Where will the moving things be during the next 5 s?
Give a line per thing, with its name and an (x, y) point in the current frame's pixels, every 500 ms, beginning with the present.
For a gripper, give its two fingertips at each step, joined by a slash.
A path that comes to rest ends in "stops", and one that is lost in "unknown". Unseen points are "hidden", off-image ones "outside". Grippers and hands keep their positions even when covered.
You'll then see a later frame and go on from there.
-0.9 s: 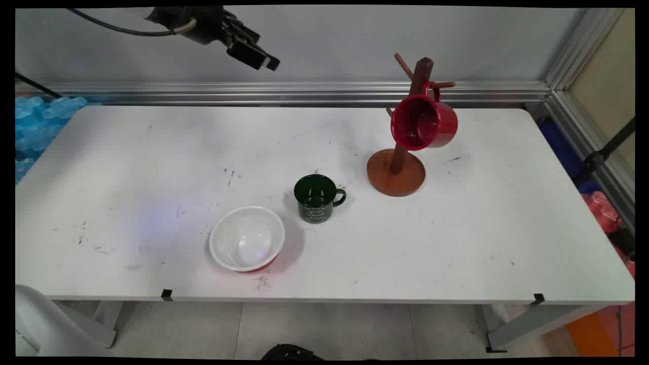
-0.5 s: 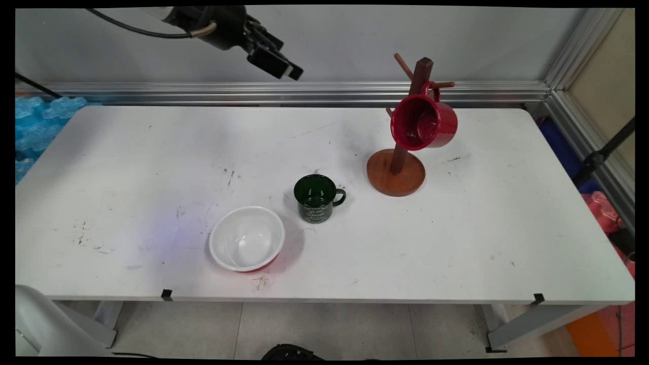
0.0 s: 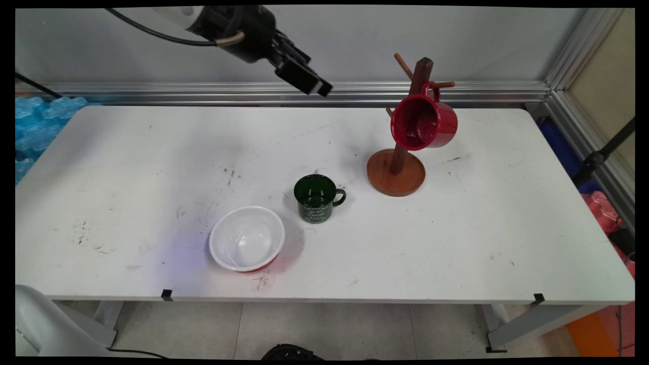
red mug: (425, 120) (425, 120) (425, 120) (425, 120) (425, 120) (425, 120) (426, 120) (427, 121) (429, 121) (432, 119) (440, 116)
black robot gripper: (327, 90)/(307, 61) (361, 108)/(340, 76) (393, 117)/(371, 87) (426, 123)/(402, 93) (449, 133)/(421, 103) (459, 139)/(430, 110) (457, 139)/(436, 116) (454, 138)/(441, 123) (455, 137)/(446, 126) (458, 135)/(450, 126) (466, 133)/(458, 125)

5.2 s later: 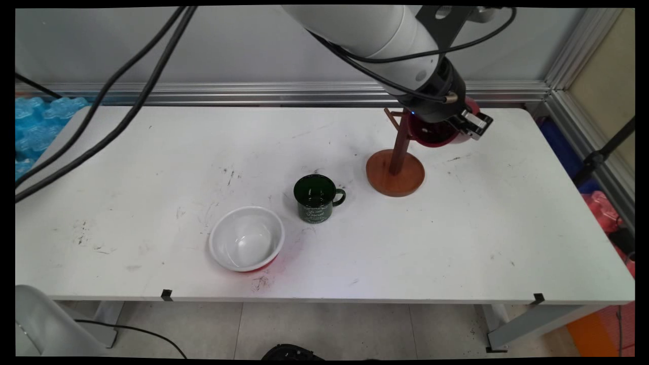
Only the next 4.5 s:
red mug: (444, 116) (453, 122) (429, 126) (383, 127) (334, 121) (297, 115) (278, 111) (280, 117) (288, 130) (295, 142)
black robot gripper: (471, 132)/(462, 124) (481, 140)/(472, 131) (452, 148)/(445, 137) (401, 152)/(396, 141) (342, 148)/(339, 137) (297, 138)/(295, 129) (273, 133)/(273, 124) (274, 137)/(275, 128) (283, 147)/(284, 139) (291, 158)/(292, 150)

